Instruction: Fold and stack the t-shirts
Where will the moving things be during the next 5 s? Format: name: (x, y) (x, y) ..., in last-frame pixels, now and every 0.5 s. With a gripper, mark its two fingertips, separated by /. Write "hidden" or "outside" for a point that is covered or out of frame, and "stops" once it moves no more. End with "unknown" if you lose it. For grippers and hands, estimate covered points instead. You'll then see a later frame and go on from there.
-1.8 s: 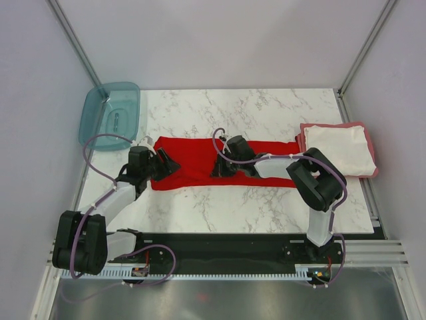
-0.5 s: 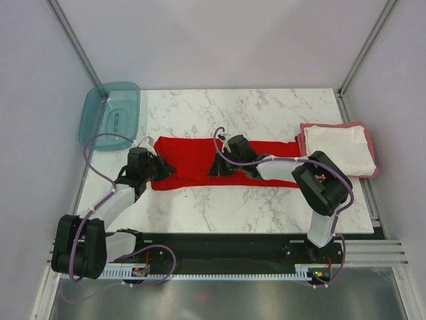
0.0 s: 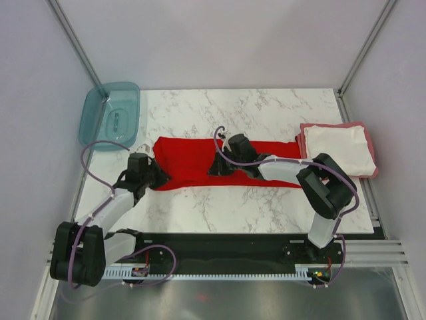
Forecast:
red t-shirt: (223, 163) (223, 164) (223, 164) (223, 164) (223, 164) (223, 164) (223, 164) (223, 164) (223, 161) (229, 151) (231, 141)
robot's left gripper: (170, 177)/(170, 177) (170, 183)/(170, 183) (170, 181)/(170, 181) (170, 181)/(170, 181) (170, 181)/(170, 181) (161, 181)/(172, 174) (162, 186)/(171, 177) (162, 191)/(170, 180) (162, 174)/(163, 171) (173, 144)/(174, 144) (174, 122)/(174, 122)
robot's right gripper: (208, 173)/(209, 173) (206, 176)/(213, 175) (204, 176)/(212, 174) (204, 180)/(207, 179) (210, 181)/(210, 181) (210, 177)/(216, 176) (197, 177)/(198, 177) (194, 181)/(199, 180) (208, 168)/(217, 166) (252, 170)/(269, 170) (260, 169)/(274, 171)

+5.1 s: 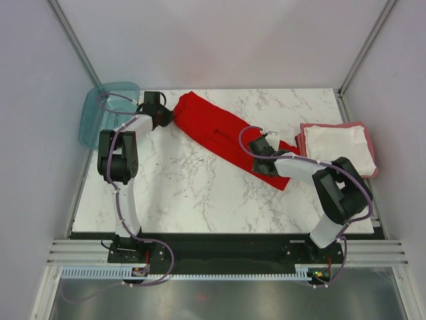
red t-shirt: (231, 139) (228, 139) (213, 153) (207, 159) (207, 159) (207, 163) (208, 167) stops
robot's left gripper: (173, 117)/(173, 117) (174, 115)/(174, 115) (177, 110)/(177, 110) (177, 107)/(181, 103) (173, 111)/(183, 100) (162, 133)/(175, 120) (167, 190)/(180, 181) (176, 217)/(189, 212) (180, 226)/(192, 222) stops
robot's right gripper: (259, 169)/(270, 170) (247, 175)/(258, 175) (188, 215)/(204, 211) (214, 190)/(230, 187) (236, 201)/(243, 199) (236, 213)/(240, 213) (241, 219)/(249, 217) (241, 221)/(250, 219) (237, 220)/(245, 217) (235, 216)/(247, 213) (234, 221)/(239, 219)

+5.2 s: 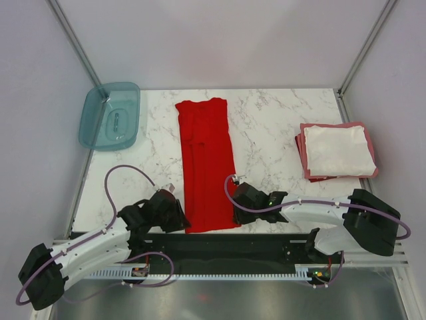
red t-shirt: (208, 167) (208, 167) (206, 156) (206, 143) (206, 141) (206, 139) (206, 139) (206, 139) (206, 139) (206, 139) (208, 151)
robot's left gripper: (183, 227)/(189, 225) (188, 224)/(188, 224) (189, 188)/(189, 188) (184, 162)/(184, 162) (188, 146)/(188, 146) (182, 144)/(196, 132) (179, 173)/(191, 164) (182, 181)/(191, 176) (184, 182)/(189, 178) (188, 176)/(188, 176) (189, 189)/(189, 189)
robot's right gripper: (233, 221)/(237, 220) (235, 221)/(235, 221) (231, 183)/(231, 183) (229, 149)/(229, 149) (230, 142)/(230, 142) (227, 135)/(241, 137) (235, 165)/(244, 166) (234, 172)/(239, 172) (234, 172)/(235, 172) (233, 173)/(233, 173) (238, 182)/(238, 182)

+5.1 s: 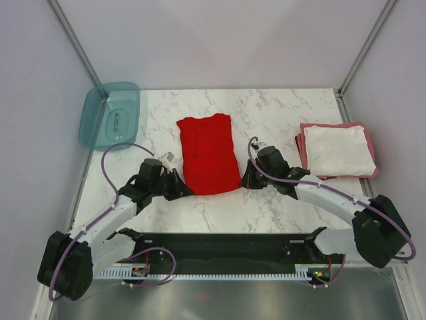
robot's left gripper: (192, 192)/(192, 192) (193, 199)/(193, 199) (191, 189)/(191, 189) (186, 167)/(186, 167) (178, 146)/(182, 141) (173, 141)/(184, 127) (181, 162)/(192, 150) (182, 162)/(194, 152) (184, 168)/(190, 162) (185, 174)/(191, 169) (183, 172)/(192, 164)
robot's right gripper: (239, 184)/(239, 184) (244, 184)/(244, 184) (238, 165)/(238, 165) (229, 137)/(229, 137) (211, 112)/(220, 114) (216, 123)/(231, 124) (227, 153)/(239, 155) (228, 159)/(241, 160) (233, 160)/(236, 160) (238, 163)/(238, 163) (240, 165)/(245, 167)

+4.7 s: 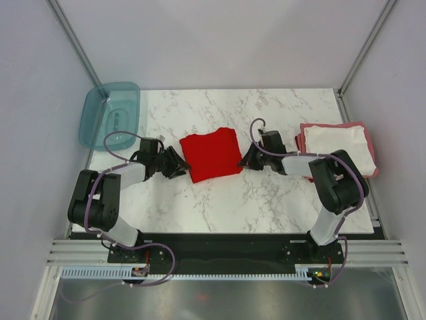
stack of folded white and pink t-shirts: (337, 151) (337, 151) (337, 151) (337, 151) (337, 151) (339, 151) (312, 144) (290, 141) stops
robot's left gripper: (185, 172)/(191, 167) (180, 168)/(193, 158) (178, 169)/(191, 159) (179, 171)/(192, 161) (180, 170)/(192, 160) (180, 172)/(192, 162) (181, 172)/(193, 162) (178, 171)/(191, 160) (178, 164)/(191, 153) (181, 157)/(193, 148) (184, 153)/(194, 144)
robot's right gripper: (239, 165)/(239, 165) (244, 157)/(257, 162) (270, 137)/(284, 138) (287, 145)/(299, 142) (294, 146)/(300, 143) (305, 144)/(305, 144) (281, 142)/(281, 142) (246, 137)/(256, 135) (233, 129)/(250, 127) (226, 139)/(240, 140) (228, 138)/(239, 139)

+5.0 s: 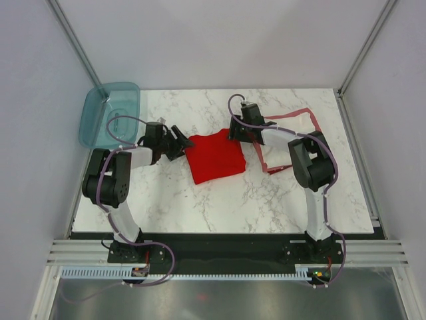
red t-shirt: (215, 156) (216, 155) (215, 155) (217, 158) (236, 157) (279, 156) (296, 146) (294, 139) stops
robot's left gripper: (184, 153)/(194, 144) (184, 153)/(193, 146) (192, 149)/(194, 148) (193, 150)/(193, 150) (210, 153)/(210, 153) (257, 154)/(257, 154) (277, 140)/(277, 140) (266, 125)/(266, 125) (257, 132)/(273, 127) (265, 123)/(281, 119) (275, 150)/(288, 148)
robot's right gripper: (228, 137)/(239, 139) (231, 139)/(233, 139) (230, 139)/(230, 139) (229, 139)/(229, 139) (250, 133)/(251, 133) (302, 131)/(302, 131) (317, 120)/(317, 120) (314, 111)/(314, 111) (310, 105)/(323, 115) (304, 93)/(308, 97) (296, 127)/(296, 128)

